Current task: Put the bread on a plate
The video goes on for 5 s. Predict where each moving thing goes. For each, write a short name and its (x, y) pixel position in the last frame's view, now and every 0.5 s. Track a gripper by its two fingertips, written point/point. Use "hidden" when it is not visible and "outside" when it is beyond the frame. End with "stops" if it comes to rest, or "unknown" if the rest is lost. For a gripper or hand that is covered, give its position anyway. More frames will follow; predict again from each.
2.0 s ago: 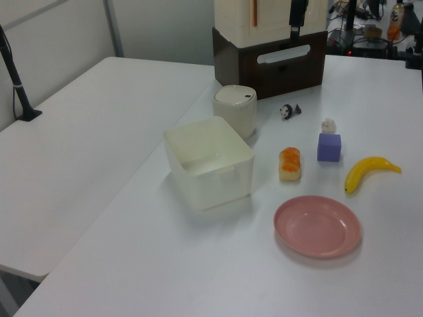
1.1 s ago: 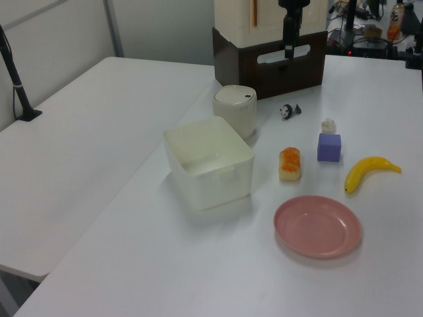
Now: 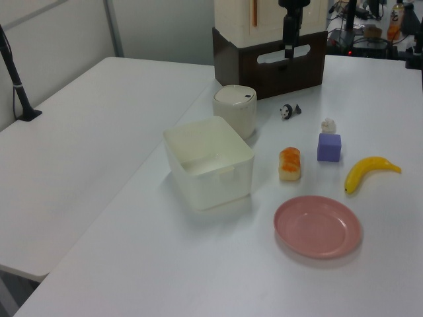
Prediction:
gripper: (294, 45)/(289, 58) (294, 48)/(289, 61) (294, 51)/(290, 64) (294, 51)/(290, 65) (280, 82)/(278, 98) (268, 111)/(261, 129) (276, 122)/(261, 140) (290, 121)/(268, 137) (295, 127)/(268, 139) (303, 142)/(277, 156) (307, 149)/(280, 164)

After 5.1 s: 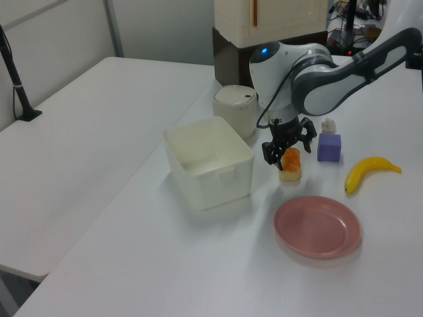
orange-topped bread loaf: (290, 164) (290, 164) (290, 164) (290, 164) (292, 163) (292, 163) (291, 162) (288, 159) (284, 153) (287, 146) (293, 152)
gripper: (307, 152)/(281, 168) (304, 151)/(279, 167) (305, 151)/(280, 167) (305, 153)/(281, 168) (306, 156)/(283, 171) (302, 161)/(287, 172) (298, 165)/(291, 170) (293, 160)/(287, 164) (288, 152)/(282, 157) (288, 147)/(282, 151) (295, 151)/(289, 157)

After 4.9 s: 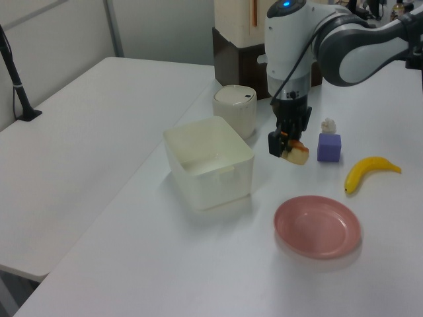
orange-topped bread loaf: (292, 149) (301, 169) (310, 183) (304, 206) (298, 226) stops
gripper: (294, 149)/(288, 155) (304, 168)/(300, 176) (314, 182)/(311, 191) (316, 177)/(310, 196) (319, 171)/(310, 201) (299, 137)/(287, 162) (287, 96)/(273, 115) (290, 72)/(277, 89) (291, 68)/(279, 83) (290, 72)/(277, 83) (286, 71)/(272, 81)

